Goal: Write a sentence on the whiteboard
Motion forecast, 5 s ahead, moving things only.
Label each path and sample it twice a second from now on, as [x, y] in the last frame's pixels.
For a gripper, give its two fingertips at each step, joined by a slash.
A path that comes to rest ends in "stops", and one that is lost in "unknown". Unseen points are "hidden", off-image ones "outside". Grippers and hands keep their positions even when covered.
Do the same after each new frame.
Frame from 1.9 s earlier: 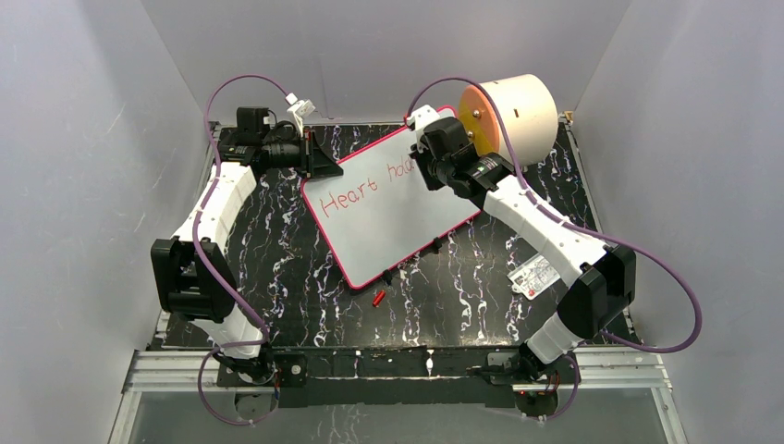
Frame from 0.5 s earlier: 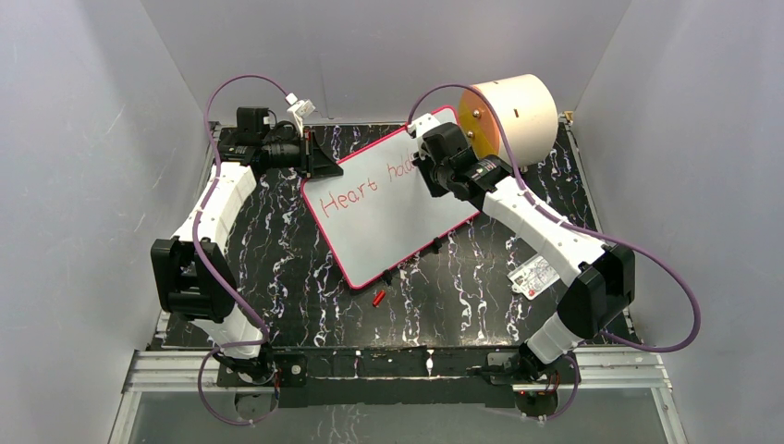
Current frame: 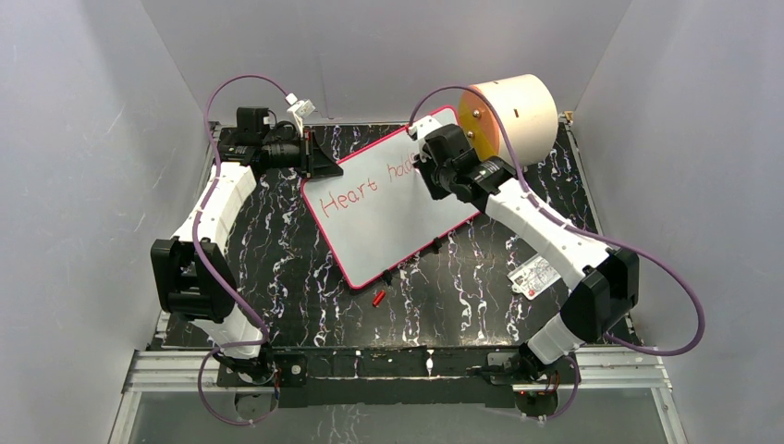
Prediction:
white marker with red tip: [419, 166] [429, 169] [417, 179] [399, 194] [395, 206] [396, 214] stops
robot's left gripper: [343, 171]/[344, 172] [334, 168]/[343, 171] [302, 148]/[327, 160] [347, 182]/[366, 211] [370, 187]/[382, 220] [382, 199]/[386, 218] [386, 213]/[387, 217] stops
robot's right gripper: [430, 185]/[433, 183] [436, 181]/[440, 179] [425, 187]/[428, 185] [406, 201]/[408, 198] [398, 209]/[400, 207] [395, 214]/[397, 212] [392, 214]/[393, 211] stops

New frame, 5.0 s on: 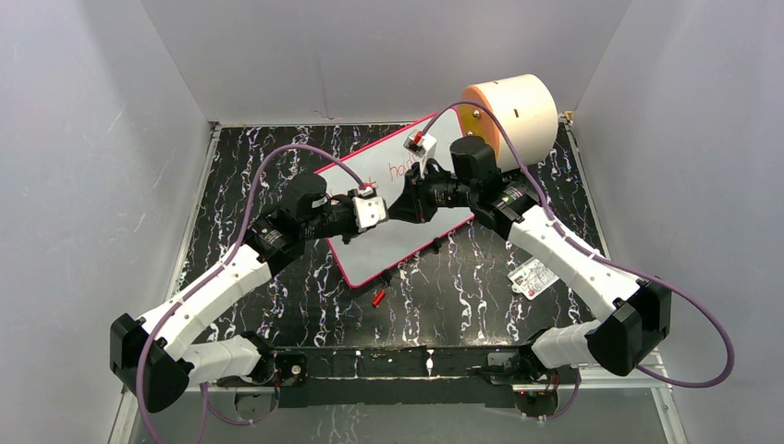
white marker with red tip: [393, 213] [395, 214] [387, 230] [379, 237] [371, 237] [366, 240] [364, 250] [361, 258] stops
robot's left gripper: [383, 212]/[384, 218] [353, 183]/[370, 210] [310, 188]/[341, 202] [285, 197]/[312, 198] [298, 188]/[315, 188] [312, 182]/[317, 182] [319, 184]/[321, 184] [320, 187]/[321, 187] stops
robot's right gripper: [386, 213]/[388, 211] [399, 209]/[401, 207] [388, 235]/[390, 232] [381, 237]/[384, 234] [372, 237]/[375, 234] [366, 241]/[369, 238] [363, 244]/[366, 241] stops

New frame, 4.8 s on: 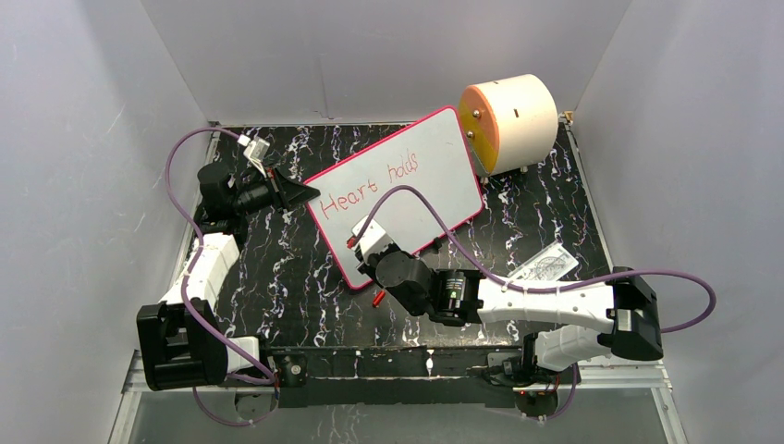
white marker with red tip: [363, 260] [360, 259] [362, 255] [363, 254] [363, 254] [363, 254] [357, 255] [354, 247] stops

